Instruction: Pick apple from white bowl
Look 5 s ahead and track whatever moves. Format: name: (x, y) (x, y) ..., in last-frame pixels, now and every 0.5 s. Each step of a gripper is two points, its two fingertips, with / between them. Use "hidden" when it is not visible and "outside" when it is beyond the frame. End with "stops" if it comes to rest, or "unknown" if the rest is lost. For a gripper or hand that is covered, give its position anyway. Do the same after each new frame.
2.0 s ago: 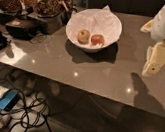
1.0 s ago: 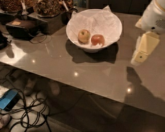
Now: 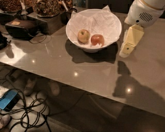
robot gripper with yellow fingers: (123, 56)/(122, 50) (116, 50)/(115, 45) (108, 45)/(107, 39) (99, 40)/(99, 35) (96, 38)/(96, 33) (95, 37)/(95, 32) (94, 37)/(94, 31) (92, 38)/(93, 31) (90, 41)/(91, 33) (92, 41)/(92, 34) (93, 41)/(93, 34)

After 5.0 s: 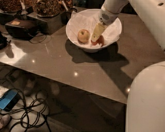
robot gripper with yellow fingers: (93, 41)/(93, 34) (95, 43)/(94, 34) (95, 45)/(94, 36) (94, 47)/(94, 38) (93, 47)/(93, 38) (93, 46)/(93, 37) (92, 45)/(93, 36) (93, 45)/(93, 36) (94, 46)/(94, 37) (94, 47)/(94, 38) (95, 46)/(95, 39)

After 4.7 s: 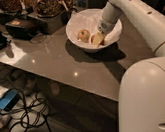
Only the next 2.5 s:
red apple: (97, 40) (97, 41) (97, 40) (96, 38) (95, 36) (94, 32)
robot gripper with yellow fingers: (95, 46)/(95, 38) (95, 46)/(95, 39) (95, 46)/(95, 38) (94, 44)/(94, 37) (92, 43)/(92, 36) (93, 40)/(93, 32)

